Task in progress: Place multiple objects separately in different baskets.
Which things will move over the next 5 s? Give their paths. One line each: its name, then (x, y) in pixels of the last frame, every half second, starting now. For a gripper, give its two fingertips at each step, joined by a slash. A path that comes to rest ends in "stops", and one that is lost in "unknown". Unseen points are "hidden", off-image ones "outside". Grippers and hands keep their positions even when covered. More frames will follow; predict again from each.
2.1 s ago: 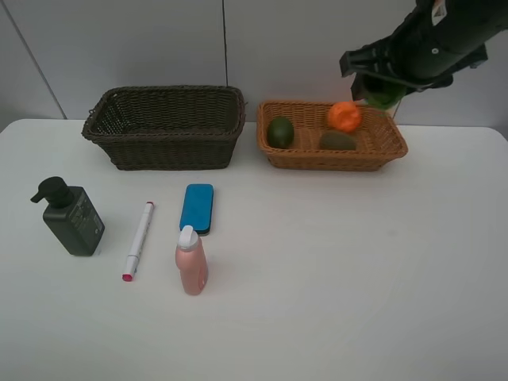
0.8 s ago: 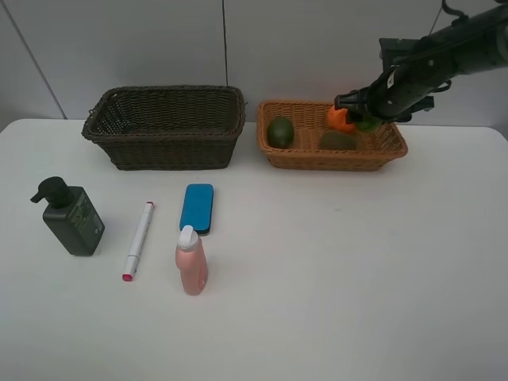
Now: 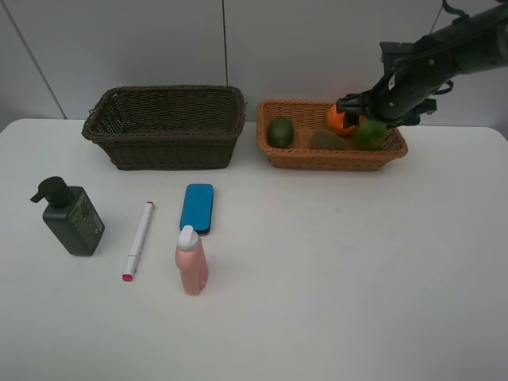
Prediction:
right gripper: (345, 127)/(391, 129) (350, 122)/(395, 119) (380, 131)/(417, 121) (425, 154)/(450, 139) (482, 194)/(502, 179) outside outside outside outside outside outside

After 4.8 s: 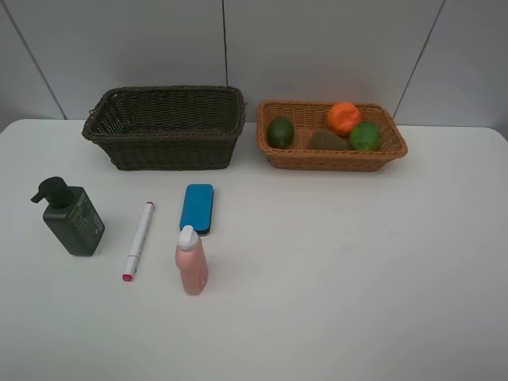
left gripper: outside outside outside outside outside outside (25, 202)/(87, 205) (38, 218)/(98, 220) (43, 223)/(102, 225) (57, 221)/(86, 223) (57, 221)/(86, 223)

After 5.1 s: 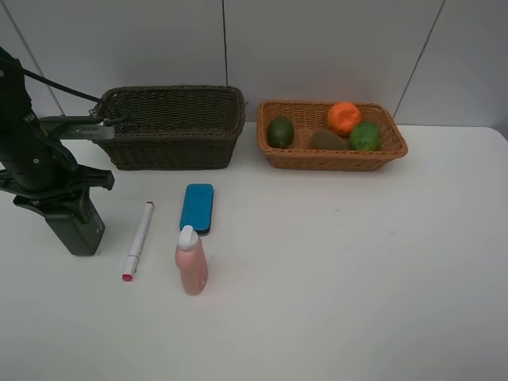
dark green pump bottle: (71, 217) (58, 166) (67, 69) (110, 63) (116, 91) (122, 118) (127, 120) (131, 120) (133, 119) hidden hidden
left gripper: (57, 221)/(86, 223) (39, 170)/(72, 172) (50, 73)/(81, 75) (97, 65)/(122, 66) (103, 92)/(126, 93) (109, 118)/(131, 118) (103, 118)/(140, 117) (93, 109)/(142, 107) (89, 107)/(144, 106) (107, 137)/(168, 142) (126, 167)/(192, 178)

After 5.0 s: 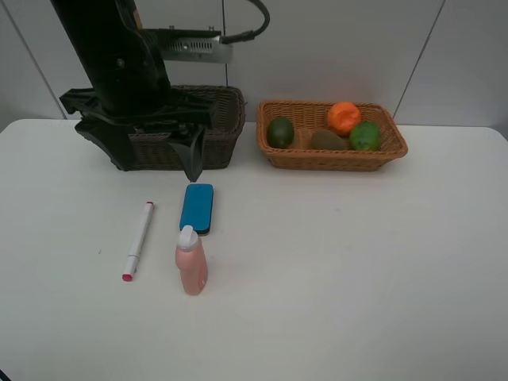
pink bottle with white cap: (191, 261) (191, 261) (191, 261) (191, 261) (191, 262) (189, 226) (185, 177) (182, 129) (179, 86) (195, 90) (203, 108)
left gripper: (127, 170)/(194, 181) (135, 225)/(203, 237) (148, 248)/(212, 260) (165, 257)/(223, 268) (176, 266)/(210, 272) (174, 229)/(202, 234) (169, 178)/(199, 184) (164, 129)/(195, 135) (164, 86)/(190, 90) (184, 91)/(206, 95) (192, 106)/(213, 110)

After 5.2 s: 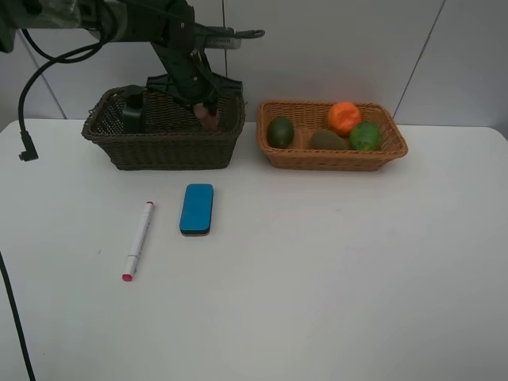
pink bottle with white cap: (205, 114) (191, 124) stops
left gripper: (194, 112)/(214, 115) (179, 107)/(223, 111) (175, 105)/(222, 110) (169, 104)/(219, 108) (150, 106)/(208, 102) (148, 156)/(207, 161) (155, 187)/(211, 189) (162, 215)/(214, 214) (165, 220)/(215, 217) (167, 216)/(215, 211) (170, 216)/(211, 211)

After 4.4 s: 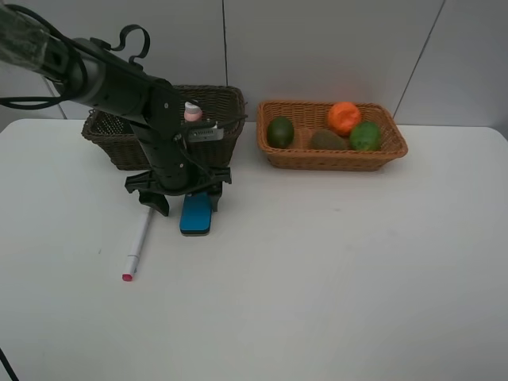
blue board eraser: (197, 210) (195, 210) (192, 211) (189, 205) (181, 177) (166, 110) (161, 62) (165, 63) (166, 76) (167, 101) (168, 134)
left gripper: (167, 216)/(215, 211) (170, 216)/(212, 211) (173, 215)/(208, 212) (173, 209)/(204, 206) (164, 181)/(198, 178) (147, 116)/(184, 111) (143, 68)/(177, 64) (149, 68)/(181, 65) (151, 78)/(181, 78) (148, 88)/(184, 90) (142, 95)/(189, 97)

